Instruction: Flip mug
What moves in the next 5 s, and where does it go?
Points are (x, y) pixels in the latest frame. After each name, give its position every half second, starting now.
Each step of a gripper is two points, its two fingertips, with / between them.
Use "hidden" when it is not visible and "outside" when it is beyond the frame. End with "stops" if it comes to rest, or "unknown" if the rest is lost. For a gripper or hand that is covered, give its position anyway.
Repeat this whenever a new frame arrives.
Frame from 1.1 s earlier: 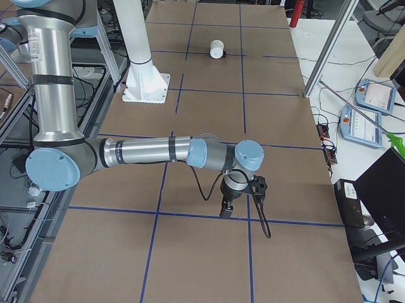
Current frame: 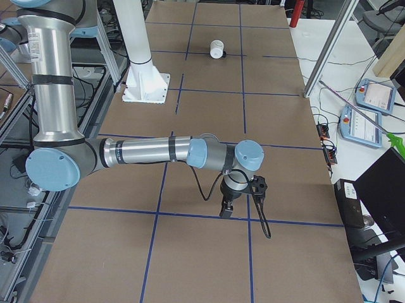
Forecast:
white mug: (217, 49) (217, 49) (217, 49) (217, 49) (217, 49) (219, 50) (222, 51) (225, 57) (228, 66) (232, 76) (226, 82)
right gripper: outside outside outside (223, 34)/(223, 32) (219, 42)/(219, 41) (220, 45)/(220, 44) (223, 48)/(223, 46) (227, 55)/(226, 53) (231, 67)/(231, 65) (236, 78)/(235, 76) (230, 85)/(228, 83)

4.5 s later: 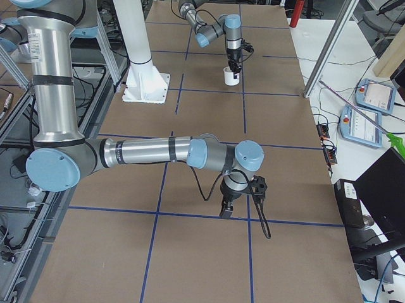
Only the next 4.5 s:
white mug: (232, 76) (226, 82) (222, 87) stops
right gripper: (236, 78)/(235, 76) (230, 85)/(228, 83) (227, 84)/(224, 81) (233, 65)/(228, 60) (239, 33)/(237, 29) (242, 17)/(241, 13) outside outside outside outside

